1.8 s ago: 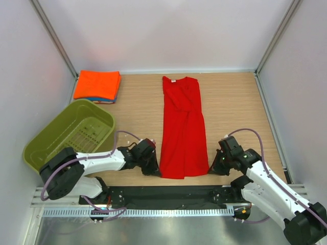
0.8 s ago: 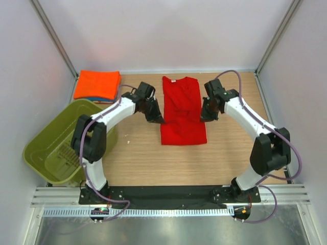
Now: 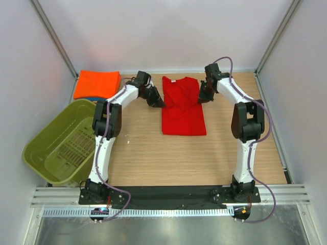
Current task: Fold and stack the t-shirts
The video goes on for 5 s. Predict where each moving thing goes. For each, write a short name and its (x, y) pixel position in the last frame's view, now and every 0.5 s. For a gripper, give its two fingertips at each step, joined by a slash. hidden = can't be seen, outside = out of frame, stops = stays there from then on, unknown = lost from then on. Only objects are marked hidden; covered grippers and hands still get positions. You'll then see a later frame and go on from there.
red t-shirt: (183, 108) (183, 108) (183, 108) (183, 108) (183, 110) (182, 115) (182, 117) (182, 117) (182, 117) stops
robot's left gripper: (165, 107)/(166, 106) (161, 98)/(163, 96) (160, 127)/(165, 125) (161, 131)/(165, 129) (166, 130)/(166, 130) (160, 142)/(163, 141) (155, 114)/(160, 112) (158, 117)/(162, 116) (161, 115)/(164, 115) (163, 113)/(163, 113) (163, 109)/(165, 108)
robot's right gripper: (199, 103)/(199, 103) (202, 98)/(207, 100) (201, 123)/(210, 126) (204, 136)/(205, 136) (205, 140)/(205, 140) (205, 148)/(208, 150) (202, 118)/(210, 120) (199, 117)/(206, 117) (198, 114)/(202, 114) (204, 115)/(204, 115) (203, 111)/(207, 112)

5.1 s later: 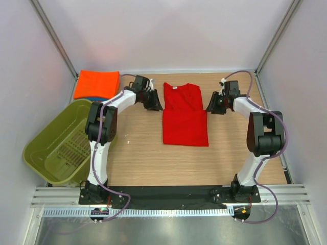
red t-shirt: (184, 116) (184, 116) (184, 117) (184, 117) (184, 118) (184, 121) (184, 122) (184, 114) (182, 107) stops
robot's left gripper: (160, 110)/(162, 109) (167, 124)/(170, 124) (163, 141)/(167, 140) (162, 145)/(167, 143) (165, 145)/(165, 145) (163, 149)/(163, 149) (163, 144)/(163, 144) (164, 113)/(164, 113) (165, 90)/(165, 90) (158, 82)/(160, 80) (168, 92)/(169, 91)
robot's right gripper: (207, 111)/(212, 112) (209, 127)/(214, 129) (206, 143)/(213, 146) (205, 145)/(209, 148) (208, 147)/(208, 147) (211, 148)/(211, 148) (214, 144)/(214, 144) (215, 115)/(215, 115) (205, 92)/(205, 92) (199, 86)/(206, 90) (197, 104)/(203, 107)

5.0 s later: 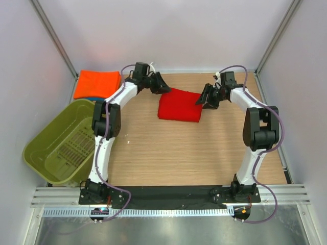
red t-shirt: (181, 105) (181, 105) (181, 105) (181, 104) (181, 104) (181, 106) (180, 126) (179, 134) (179, 134) (180, 131) (179, 127)
robot's left gripper: (169, 91)/(171, 90) (168, 91)/(169, 90) (162, 90)/(164, 88) (163, 89)/(165, 87) (163, 88)/(166, 86) (164, 95)/(164, 95) (163, 112)/(163, 112) (162, 119)/(162, 119) (162, 119)/(162, 119) (159, 117)/(159, 117) (157, 113)/(157, 113)
robot's right gripper: (197, 104)/(203, 107) (199, 97)/(206, 101) (198, 94)/(201, 96) (198, 91)/(198, 91) (194, 88)/(199, 91) (195, 97)/(199, 99) (194, 122)/(198, 125) (199, 129)/(206, 133) (198, 121)/(201, 122) (200, 112)/(200, 112) (198, 110)/(198, 110)

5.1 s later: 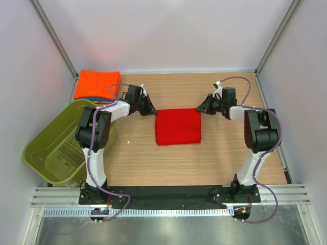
red t-shirt: (178, 127) (176, 123) (174, 119) (171, 115) (173, 117) (174, 119) stops
robot's left gripper: (157, 113)/(157, 113) (154, 110)/(154, 110) (151, 108)/(151, 108) (145, 102)/(147, 101) (147, 103)/(149, 102) (158, 114)/(160, 114) (161, 117)/(164, 116) (157, 121)/(160, 120) (164, 105)/(167, 104) (155, 103)/(159, 101) (149, 122)/(157, 119)
robot's right gripper: (197, 109)/(197, 110) (188, 95)/(189, 95) (188, 97)/(197, 101) (192, 112)/(199, 115) (191, 122)/(192, 123) (190, 132)/(193, 134) (193, 125)/(194, 125) (188, 132)/(188, 132) (187, 136)/(188, 137) (190, 132)/(191, 133) (191, 129)/(193, 130)

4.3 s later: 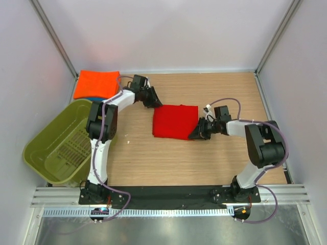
red t-shirt: (175, 121) (175, 121) (175, 121) (177, 122) (172, 117) (154, 108) (131, 92) (108, 76) (96, 81) (93, 82) (92, 82)
robot's left gripper: (159, 106)/(162, 105) (150, 111)/(157, 109) (152, 120)/(159, 118) (158, 117)/(164, 115) (159, 114)/(159, 114) (143, 94)/(143, 94) (124, 78)/(124, 78) (94, 64)/(94, 64) (80, 66)/(92, 64) (116, 68)/(130, 69) (147, 113)/(163, 118)
robot's right gripper: (189, 137)/(190, 138) (191, 128)/(193, 129) (192, 129)/(194, 130) (192, 129)/(194, 130) (192, 129)/(194, 130) (192, 125)/(194, 126) (192, 123)/(194, 123) (193, 124)/(195, 125) (193, 126)/(197, 128) (196, 116)/(207, 120) (209, 116)/(225, 120)

